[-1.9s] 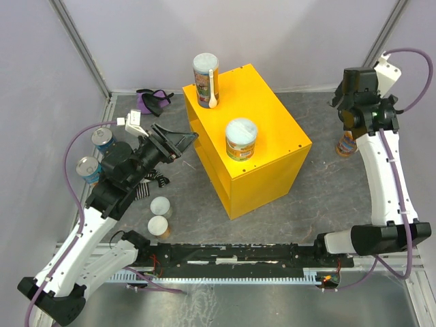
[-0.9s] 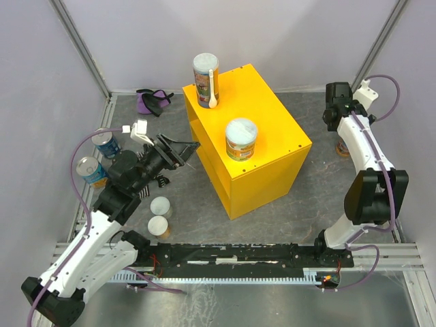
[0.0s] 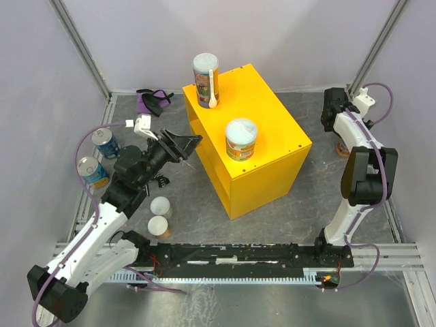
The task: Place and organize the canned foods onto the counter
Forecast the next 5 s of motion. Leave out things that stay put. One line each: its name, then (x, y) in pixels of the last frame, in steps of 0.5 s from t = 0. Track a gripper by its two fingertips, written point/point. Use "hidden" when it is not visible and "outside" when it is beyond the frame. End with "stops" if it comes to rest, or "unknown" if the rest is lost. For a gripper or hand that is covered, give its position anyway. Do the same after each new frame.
tall orange can with white lid: (352, 139) (352, 139) (352, 139) (364, 140) (368, 140) stops
robot's left gripper: (190, 137)/(200, 135) (189, 135)/(199, 133) (188, 134)/(197, 133) (185, 133)/(194, 131) (178, 135)/(188, 133) (176, 133)/(186, 130) (180, 129)/(190, 126) (189, 125)/(198, 121) (191, 123)/(200, 120) (192, 124)/(202, 121) (193, 121)/(203, 118)
robot's right gripper: (343, 130)/(360, 143) (348, 131)/(363, 144) (348, 131)/(362, 144) (350, 135)/(353, 138) (342, 136)/(346, 139) (331, 124)/(342, 137) (344, 116)/(352, 133) (356, 112)/(361, 130) (336, 108)/(355, 119) (338, 86)/(358, 94) (364, 87)/(382, 98)

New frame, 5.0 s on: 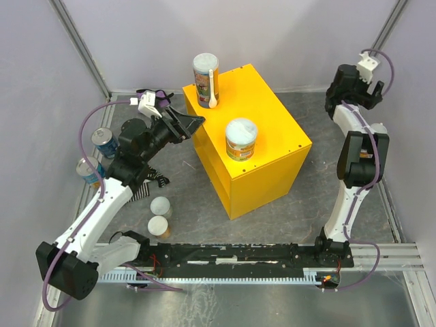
robot's left gripper: (193, 121)/(203, 118) (195, 120)/(205, 116) (196, 121)/(206, 118) (197, 119)/(207, 116) (199, 119)/(209, 116) (201, 120)/(210, 118) (202, 118)/(211, 117) (204, 116)/(213, 115) stops
robot's right gripper: (364, 87)/(382, 98) (370, 93)/(388, 105) (374, 100)/(386, 118) (365, 118)/(370, 136) (361, 129)/(364, 146) (369, 129)/(371, 147) (370, 127)/(374, 144) (368, 128)/(373, 144) stops

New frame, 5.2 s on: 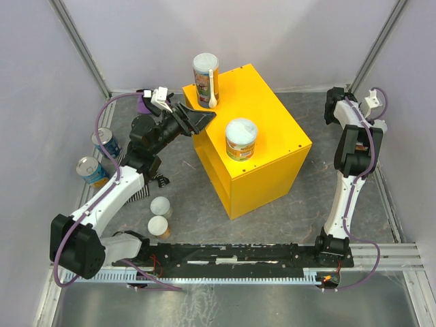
robot's left gripper: (205, 113)/(214, 113) (205, 113)/(214, 112) (206, 113)/(215, 112) (208, 109)/(218, 107) (209, 108)/(219, 105) (209, 107)/(219, 103) (210, 104)/(220, 100) (207, 102)/(217, 99) (207, 102)/(217, 98) (205, 102)/(216, 98) (201, 101)/(212, 98)
robot's right gripper: (365, 130)/(370, 141) (359, 129)/(365, 139) (352, 119)/(362, 133) (362, 102)/(368, 121) (377, 107)/(380, 127) (378, 107)/(387, 123) (385, 99)/(394, 114) (390, 90)/(399, 107) (400, 109)/(407, 128) (402, 114)/(405, 136) (400, 108)/(400, 130)

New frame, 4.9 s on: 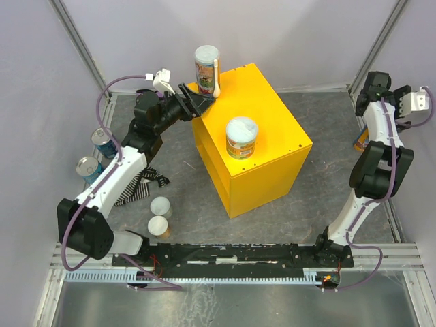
robot's left gripper: (202, 101)/(213, 98) (199, 100)/(210, 97) (197, 100)/(208, 97) (196, 99)/(207, 96) (196, 99)/(207, 96) (196, 99)/(207, 96) (196, 98)/(207, 95) (197, 96)/(208, 93) stops
robot's right gripper: (402, 109)/(402, 132) (391, 101)/(396, 122) (383, 107)/(388, 127) (383, 112)/(389, 131) (384, 114)/(387, 133) (384, 114)/(387, 133) (390, 119)/(392, 131) (382, 118)/(385, 134) (380, 116)/(383, 132) (382, 116)/(385, 131) (369, 116)/(375, 129)

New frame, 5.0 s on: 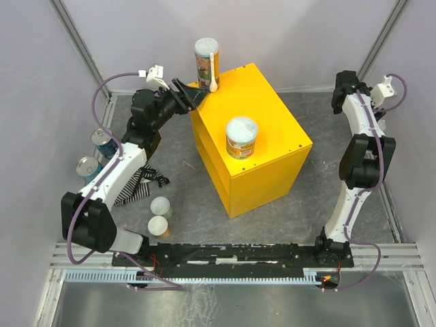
tall can with white spoon: (208, 65) (208, 65) (208, 65) (208, 64) (210, 63) (215, 60) stops
robot's left gripper: (196, 93)/(207, 90) (196, 94)/(206, 91) (197, 93)/(207, 92) (198, 92)/(207, 92) (201, 90)/(209, 90) (206, 87)/(213, 87) stops
robot's right gripper: (368, 115)/(375, 129) (364, 115)/(370, 129) (362, 121)/(367, 134) (361, 128)/(365, 141) (364, 123)/(367, 136) (364, 121)/(368, 138) (366, 121)/(369, 138) (368, 122)/(370, 140) (370, 125)/(371, 142) (370, 127)/(370, 140) (368, 129)/(369, 138)

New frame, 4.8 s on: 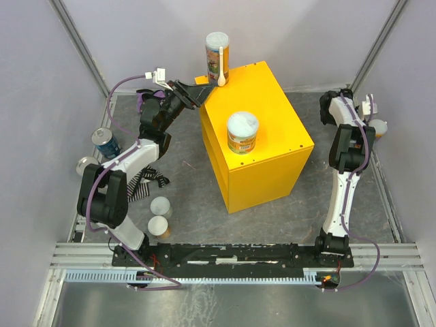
robot's left gripper: (206, 85)/(214, 85) (206, 86)/(213, 86) (202, 86)/(210, 85) (195, 89)/(204, 85) (191, 85)/(201, 80) (189, 81)/(199, 76) (186, 79)/(196, 73) (184, 78)/(194, 72) (183, 84)/(193, 77) stops
robot's right gripper: (369, 129)/(370, 139) (357, 122)/(361, 136) (356, 105)/(362, 121) (375, 106)/(379, 124) (384, 107)/(386, 124) (387, 115)/(388, 131) (385, 119)/(387, 134) (398, 130)/(399, 151) (402, 139)/(403, 147) (407, 136)/(407, 153) (407, 144)/(407, 153)

